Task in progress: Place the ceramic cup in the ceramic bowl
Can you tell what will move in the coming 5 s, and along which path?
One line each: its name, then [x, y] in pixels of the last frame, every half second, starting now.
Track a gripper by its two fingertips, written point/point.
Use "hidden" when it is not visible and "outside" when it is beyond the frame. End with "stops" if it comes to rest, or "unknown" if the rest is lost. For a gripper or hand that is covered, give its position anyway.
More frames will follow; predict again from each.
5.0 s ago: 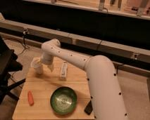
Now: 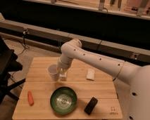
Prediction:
white ceramic cup: [54, 72] [54, 73] [54, 74] [54, 75] [54, 76] [54, 77] [55, 78] [55, 79] [55, 81] [55, 82] [55, 83]
robot's right gripper: [60, 74]/[59, 74] [61, 76]/[60, 75] [62, 77]/[61, 77] [62, 78]/[61, 78] [62, 80]/[61, 79] [62, 81]/[61, 80] [62, 82]/[61, 81] [62, 83]/[61, 82] [62, 84]/[61, 83] [62, 84]/[61, 84] [63, 85]/[61, 84]

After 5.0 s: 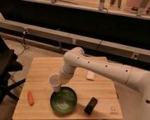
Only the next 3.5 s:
white ceramic cup: [55, 83] [56, 84] [57, 84] [58, 85] [59, 86] [60, 87] [60, 88] [61, 89]
robot's right gripper: [63, 85]/[61, 84] [63, 86]/[62, 85] [63, 86]/[62, 86] [63, 87]/[62, 86] [63, 87]/[62, 86] [65, 88]/[60, 86] [72, 90]/[58, 85] [74, 91]/[57, 85]

